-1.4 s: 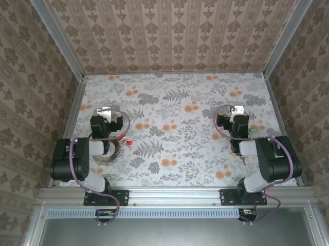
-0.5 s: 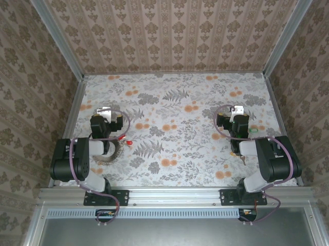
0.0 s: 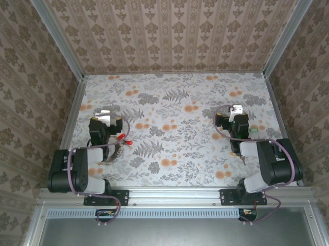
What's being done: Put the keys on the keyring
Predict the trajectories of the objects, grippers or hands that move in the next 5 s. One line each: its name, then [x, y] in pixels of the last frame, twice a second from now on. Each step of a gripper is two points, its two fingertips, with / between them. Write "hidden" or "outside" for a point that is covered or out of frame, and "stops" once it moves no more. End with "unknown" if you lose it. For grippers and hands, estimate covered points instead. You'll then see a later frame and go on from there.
metal keyring disc with red tags: [107, 150] [107, 150] [107, 150] [107, 150] [116, 147] [143, 139] [163, 135] [164, 135] [164, 135] [167, 133] [169, 131]
robot's left gripper: [99, 117]/[117, 118] [96, 118]/[113, 113] [110, 140]/[122, 131] [114, 146]/[127, 138] [122, 143]/[135, 137] [155, 136]/[168, 134] [163, 129]/[175, 129] [146, 138]/[153, 135] [151, 137]/[155, 135] [154, 134]/[157, 133] [154, 133]/[158, 132]
robot's right gripper: [220, 113]/[238, 113] [217, 105]/[233, 109] [204, 116]/[216, 121] [202, 119]/[215, 124] [202, 120]/[215, 125] [203, 123]/[215, 128] [198, 126]/[205, 130] [179, 125]/[184, 128] [176, 129]/[181, 131] [175, 128]/[179, 130] [178, 128]/[179, 128]

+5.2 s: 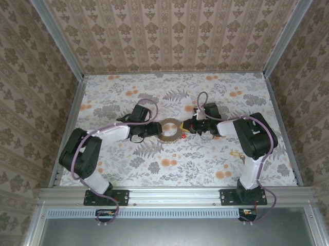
metal keyring disc with red tags: [170, 130] [174, 116] [177, 105] [178, 105] [178, 101] [175, 95] stops
robot's left gripper: [151, 132]/[160, 130] [144, 119]/[156, 112] [161, 110]/[166, 105] [167, 104]/[169, 102] [166, 98]/[166, 98] [166, 90]/[167, 90] stops
robot's right gripper: [181, 127]/[181, 127] [188, 111]/[188, 111] [191, 106]/[191, 106] [191, 105]/[191, 105] [195, 106]/[197, 108] [203, 113]/[209, 110] [190, 123]/[192, 121] [186, 122]/[188, 119] [184, 120]/[186, 116] [182, 118]/[185, 114] [182, 117]/[185, 113]

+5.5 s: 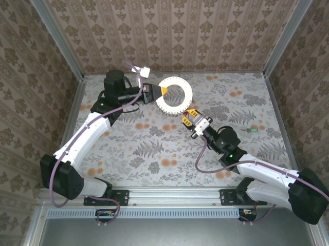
metal keyring disc with red tags: [174, 95] [174, 96] [174, 96] [174, 97] [175, 101] [177, 110] [180, 120] [182, 130] [182, 134] stops
robot's left gripper: [166, 90]/[166, 90] [166, 90]/[167, 90] [166, 90]/[167, 90] [166, 89]/[166, 90] [165, 95]/[166, 94] [167, 115]/[170, 112] [160, 128]/[166, 123] [148, 117]/[156, 119] [164, 125]/[167, 131] [174, 125]/[175, 131] [173, 121]/[174, 126]
robot's right gripper: [183, 115]/[188, 110] [183, 113]/[186, 110] [182, 114]/[184, 112] [184, 113]/[184, 112] [187, 112]/[187, 112] [188, 113]/[188, 113] [188, 118]/[188, 118] [186, 126]/[186, 125] [182, 133]/[182, 133] [183, 124]/[183, 124] [182, 135]/[182, 135]

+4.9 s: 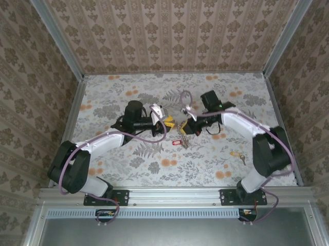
robot's left gripper: [172, 120]/[174, 125] [177, 127]/[178, 133] [177, 127]/[178, 133] [179, 128]/[180, 134] [179, 129]/[180, 133] [180, 130]/[181, 133] [179, 131]/[180, 134] [180, 130]/[180, 132] stops

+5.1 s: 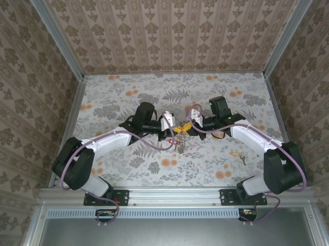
robot's right gripper: [182, 131]/[182, 130] [183, 131]/[183, 130] [186, 131]/[186, 128] [189, 130]/[189, 127] [185, 128]/[186, 124] [184, 127]/[184, 126] [184, 128]/[184, 128] [184, 129]/[184, 128] [189, 127]/[192, 122] [231, 131]/[237, 134] [240, 147]/[246, 153]

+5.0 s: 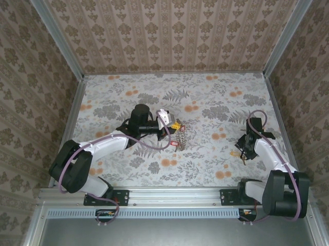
key with yellow tag: [239, 156] [239, 156] [224, 149] [218, 146] stops
robot's right gripper: [240, 147]/[246, 153] [237, 152]/[242, 159] [221, 143]/[227, 148] [218, 134]/[224, 138] [217, 140]/[222, 142] [218, 141]/[221, 142] [219, 141]/[220, 142] [216, 139]/[223, 141] [218, 133]/[231, 137] [218, 140]/[223, 142] [217, 141]/[220, 141]

